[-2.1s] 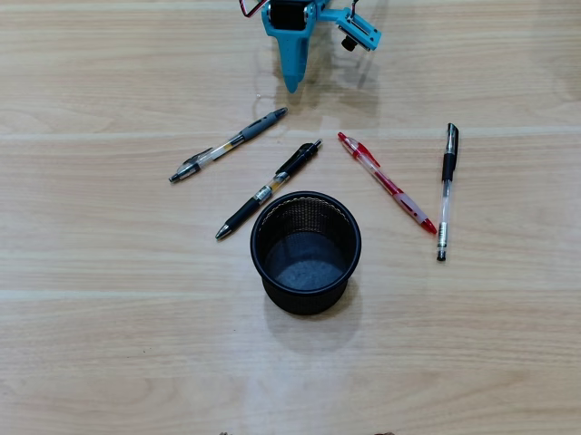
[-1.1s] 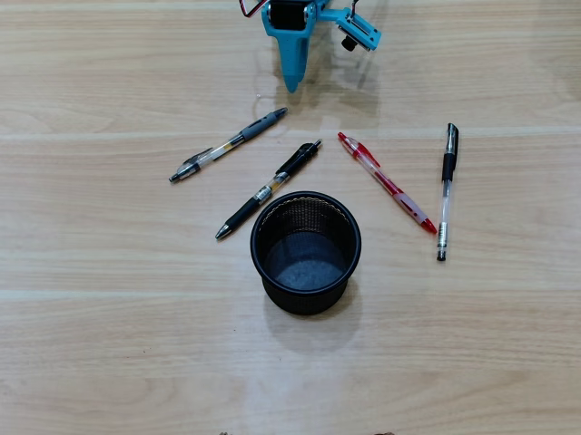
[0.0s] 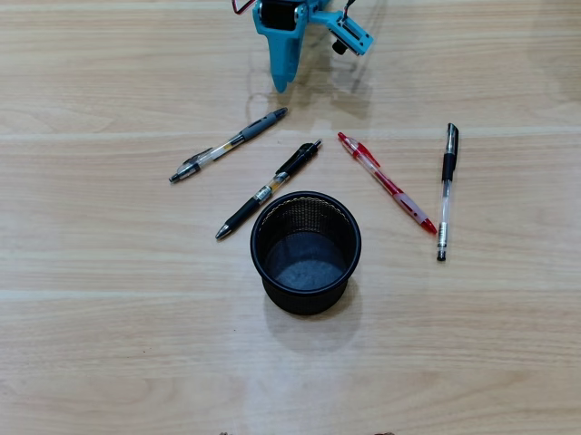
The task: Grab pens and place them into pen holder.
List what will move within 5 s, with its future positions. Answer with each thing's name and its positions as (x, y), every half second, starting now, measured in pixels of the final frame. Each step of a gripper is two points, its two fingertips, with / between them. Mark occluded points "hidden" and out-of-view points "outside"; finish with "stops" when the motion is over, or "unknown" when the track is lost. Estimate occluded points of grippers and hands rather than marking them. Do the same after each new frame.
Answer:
gray grip pen: (229, 145) (229, 145) (229, 145) (229, 145) (229, 145) (227, 143) (223, 138) (219, 133) (202, 128) (301, 201) (319, 242)
gripper: (288, 82)/(284, 89) (284, 82)/(279, 88) (270, 71)/(262, 78) (230, 119)/(231, 133) (240, 131)/(242, 144) (234, 131)/(238, 144) (237, 138)/(241, 150) (214, 136)/(214, 140) (168, 102)/(163, 102) (300, 218)/(292, 218) (317, 242)/(310, 243)

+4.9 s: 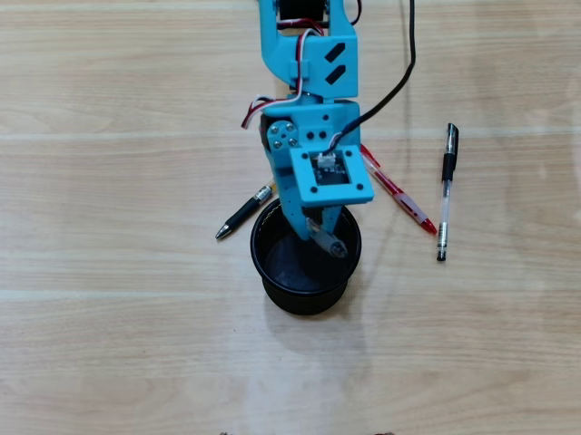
gray grip pen: (320, 237) (314, 262) stops
black retractable pen: (269, 189) (269, 189) (269, 189) (269, 189) (269, 189) (269, 189) (269, 189) (261, 187) (202, 142) (247, 163) (321, 203)
gripper: (317, 242)/(310, 243) (317, 245)/(288, 249) (252, 144)/(234, 145) (274, 114)/(281, 125) (284, 149)/(293, 158) (288, 163)/(303, 175) (284, 162)/(299, 177) (284, 166)/(289, 171) (229, 144)/(230, 150) (256, 130)/(248, 131) (335, 213)/(325, 214)

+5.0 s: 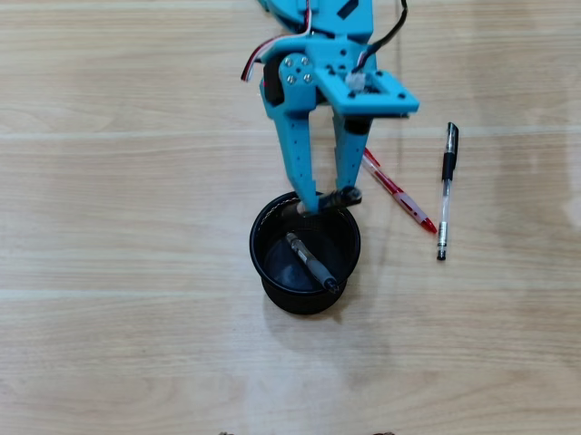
black retractable pen: (321, 203) (316, 225) (299, 273) stops
red pen: (388, 183) (388, 183) (388, 183) (388, 183) (388, 183) (386, 178) (379, 153) (366, 157) (351, 169) (333, 179) (330, 180)
gripper: (335, 213)/(325, 214) (331, 231)/(316, 234) (366, 210)/(344, 216) (401, 123)/(389, 137) (391, 144)/(373, 167) (395, 162)/(378, 184) (375, 160)/(374, 160) (421, 176)/(421, 176) (391, 184)/(391, 184) (377, 189)/(377, 189) (356, 143)/(350, 157)

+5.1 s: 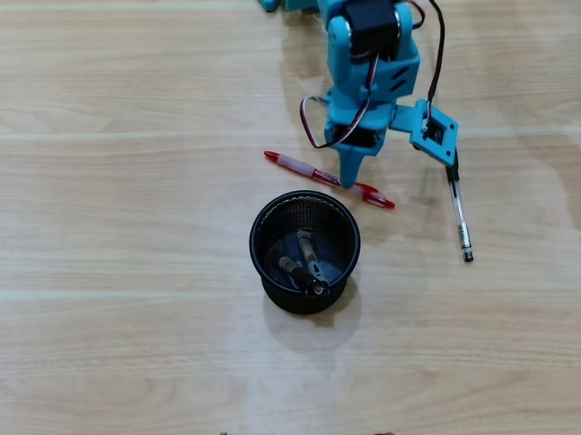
red pen: (330, 180) (330, 178) (331, 176) (344, 174) (355, 186) (331, 232) (331, 246) (337, 232) stops
gripper: (359, 153)/(354, 177) (335, 158)/(332, 177) (321, 169)/(318, 185) (323, 157)/(321, 162) (351, 170)/(347, 173) (327, 233)/(319, 234) (323, 250)/(314, 252) (333, 250)/(317, 255) (461, 148)/(435, 167) (464, 142)/(440, 155) (474, 160)/(452, 173)

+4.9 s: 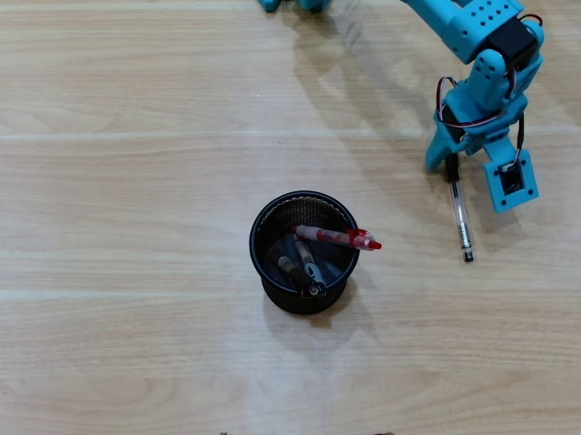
clear capped pen with black grip: (456, 192) (459, 191) (463, 190) (383, 196) (366, 231) (330, 276) (328, 274) (334, 241) stops
gripper: (474, 156)/(451, 169) (470, 161)/(466, 163) (468, 174)/(463, 177) (339, 186)/(336, 189) (341, 219)/(335, 221) (311, 258)/(304, 260) (313, 262)/(304, 264) (322, 263)/(302, 268) (311, 136)/(306, 144) (326, 100)/(326, 107) (316, 80)/(316, 86)

